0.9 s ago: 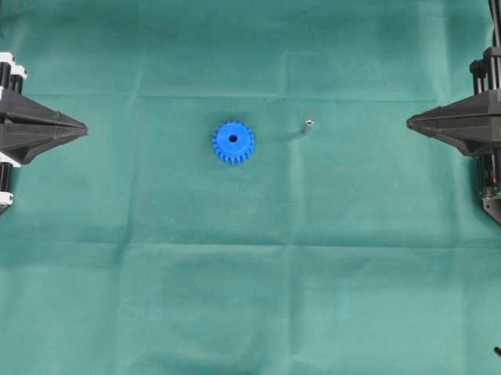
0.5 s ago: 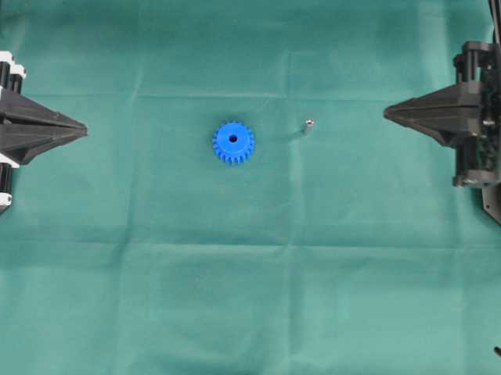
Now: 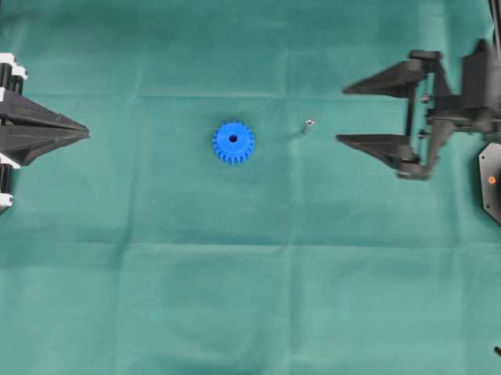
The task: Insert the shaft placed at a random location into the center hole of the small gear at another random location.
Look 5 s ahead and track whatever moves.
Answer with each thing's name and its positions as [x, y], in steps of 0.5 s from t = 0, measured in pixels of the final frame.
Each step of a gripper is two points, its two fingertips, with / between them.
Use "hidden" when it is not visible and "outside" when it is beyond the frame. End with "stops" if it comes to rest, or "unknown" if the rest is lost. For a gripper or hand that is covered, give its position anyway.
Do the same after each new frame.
small metal shaft: [308, 127] [308, 127] [307, 127] [306, 127] [305, 125] [305, 117] [299, 112] [256, 125] [235, 128] [233, 132] [229, 133]
robot's right gripper: [332, 140]/[338, 88] [303, 134]/[313, 91] [297, 135]/[306, 99] [300, 123]/[302, 116] [296, 125]/[298, 119] [299, 111]/[301, 104] [291, 113]/[292, 106] [243, 126]/[244, 119] [222, 126]/[223, 119] [223, 133]/[224, 126] [219, 134]/[220, 127]

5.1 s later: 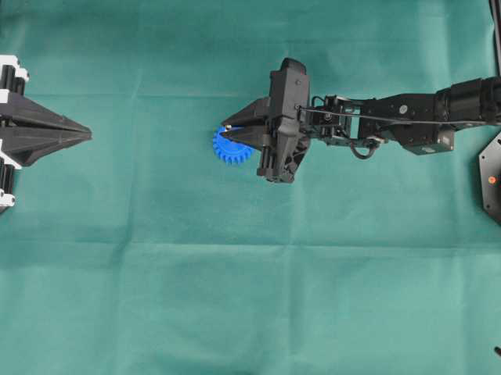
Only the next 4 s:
robot's right gripper: [219, 134]/[220, 127] [219, 126]/[220, 119] [219, 125]/[220, 118] [218, 132]/[219, 125] [220, 135]/[221, 129] [224, 139]/[225, 132] [224, 139]/[225, 132] [221, 157]/[228, 114] [219, 149]/[226, 107]

